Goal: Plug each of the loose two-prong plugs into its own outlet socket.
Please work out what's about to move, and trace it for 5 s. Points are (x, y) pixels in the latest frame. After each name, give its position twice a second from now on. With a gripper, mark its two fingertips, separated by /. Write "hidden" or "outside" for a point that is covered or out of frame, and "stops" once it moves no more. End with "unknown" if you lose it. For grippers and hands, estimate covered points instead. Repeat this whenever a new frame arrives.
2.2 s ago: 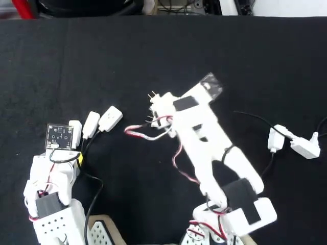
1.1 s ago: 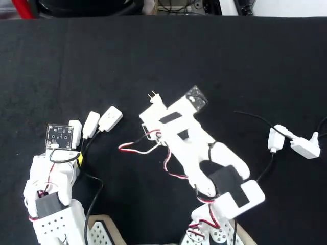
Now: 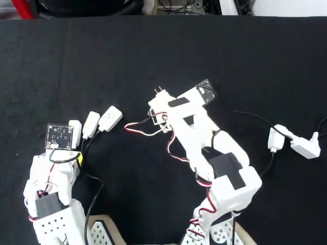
white two-prong plug with black cord: (162, 114) (161, 113) (163, 122) (164, 143) (170, 149) (170, 150) (173, 150) (180, 142) hidden hidden hidden
left gripper: (81, 153)/(62, 148) (81, 153)/(62, 148) (81, 153)/(62, 148) (81, 153)/(62, 148) (81, 153)/(62, 148) (81, 153)/(62, 148) (81, 153)/(62, 148) (81, 153)/(62, 148) (77, 146)/(57, 144) (73, 138)/(49, 140) (76, 137)/(52, 137)
right gripper: (163, 120)/(169, 109) (164, 118)/(168, 109) (162, 126)/(169, 118) (161, 143)/(169, 140) (173, 150)/(166, 146) (173, 148)/(166, 150) (177, 147)/(169, 150) (182, 141)/(175, 141) (193, 136)/(192, 135) (206, 131)/(213, 130) (208, 129)/(217, 128)

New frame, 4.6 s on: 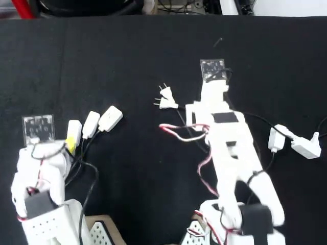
left gripper: (72, 137)/(48, 139) (77, 137)/(53, 136) (82, 137)/(58, 134) (83, 136)/(62, 132) (77, 134)/(63, 132) (79, 134)/(65, 132) (82, 135)/(67, 132) (96, 151)/(76, 142) (90, 143)/(72, 137) (84, 136)/(68, 132) (80, 134)/(66, 129)

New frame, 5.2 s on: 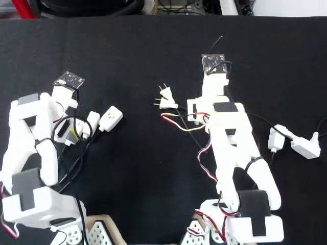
white two-prong plug with black cord: hidden hidden hidden hidden hidden hidden hidden hidden hidden (131, 138) (124, 129)
white outlet socket with black cord: (75, 132) (75, 132) (71, 132) hidden hidden (128, 150) stops
left gripper: (81, 136)/(67, 129) (81, 136)/(68, 129) (78, 136)/(65, 129) (94, 145)/(81, 137) (115, 153)/(104, 142) (134, 160)/(121, 146) (126, 155)/(95, 145) (103, 156)/(68, 149) (91, 161)/(57, 153) (90, 158)/(55, 151) (114, 161)/(81, 149)
right gripper: (210, 125)/(218, 124) (210, 125)/(218, 124) (210, 125)/(218, 124) (212, 124)/(220, 122) (216, 123)/(224, 123) (219, 123)/(227, 123) (205, 124)/(213, 123) (171, 127)/(179, 124) (144, 131)/(151, 126) (127, 135)/(135, 130) (118, 130)/(128, 123)

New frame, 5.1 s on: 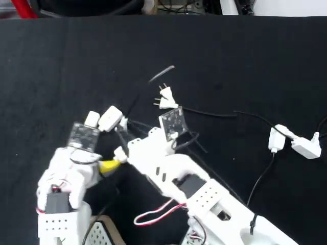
white two-prong plug with black cord: (122, 126) (121, 126) (113, 133) (112, 138) (121, 140) (130, 141) hidden hidden hidden hidden hidden
white outlet socket with black cord: (128, 151) (128, 151) hidden hidden hidden hidden (128, 151) (128, 150) (127, 153) (139, 154) (152, 155)
left gripper: (120, 162)/(87, 148) (115, 146)/(78, 139) (117, 145)/(81, 138) (117, 148)/(81, 139) (112, 155)/(78, 143) (108, 163)/(74, 148) (105, 167)/(72, 151) stops
right gripper: (116, 128)/(127, 121) (115, 129)/(126, 122) (109, 134)/(120, 131) (109, 139)/(120, 136) (120, 142)/(129, 138) (130, 145)/(137, 140) (136, 148)/(143, 141) (136, 148)/(142, 142) (135, 151)/(142, 144) (147, 151)/(154, 145) (159, 152)/(166, 146)

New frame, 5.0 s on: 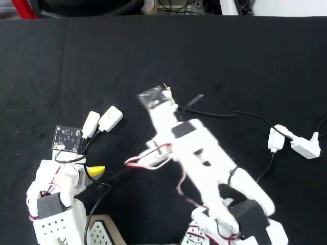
white outlet socket with black cord: (152, 155) (230, 154) (284, 154) (300, 154) stops
white socket with inserted plug: (278, 138) (278, 138) (294, 137) (306, 134) stops
white socket with inserted plug: (307, 147) (307, 147) hidden hidden hidden (324, 139) stops
right gripper: (159, 152)/(166, 146) (238, 151)/(246, 150) (292, 149)/(300, 152) (306, 148)/(315, 153) (304, 139)/(323, 154) (216, 108)/(240, 120) (189, 102)/(207, 115) (173, 99)/(187, 113) (167, 108)/(177, 106) (167, 112)/(174, 100) (169, 111)/(175, 99)

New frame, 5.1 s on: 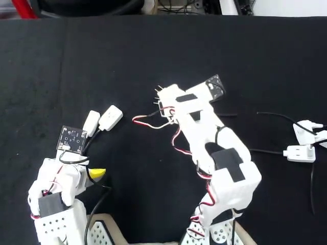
white two-prong plug with black cord: (167, 103) (167, 102) (167, 102) (171, 108) (166, 119) (153, 112) (132, 120) (115, 131) (116, 136) (125, 136) (139, 141)
left gripper: (106, 170)/(74, 152) (106, 170)/(74, 152) (106, 170)/(74, 152) (106, 170)/(74, 152) (106, 170)/(74, 152) (106, 170)/(74, 152) (113, 159)/(80, 145) (121, 148)/(87, 138) (119, 145)/(85, 137) (119, 140)/(83, 134) (110, 138)/(75, 134)
right gripper: (170, 111)/(175, 99) (170, 109)/(174, 98) (170, 107)/(173, 98) (174, 112)/(171, 104) (165, 117)/(170, 116) (148, 114)/(157, 110) (128, 122)/(138, 119) (111, 132)/(122, 131) (112, 135)/(125, 133) (122, 142)/(130, 133) (137, 145)/(143, 136)

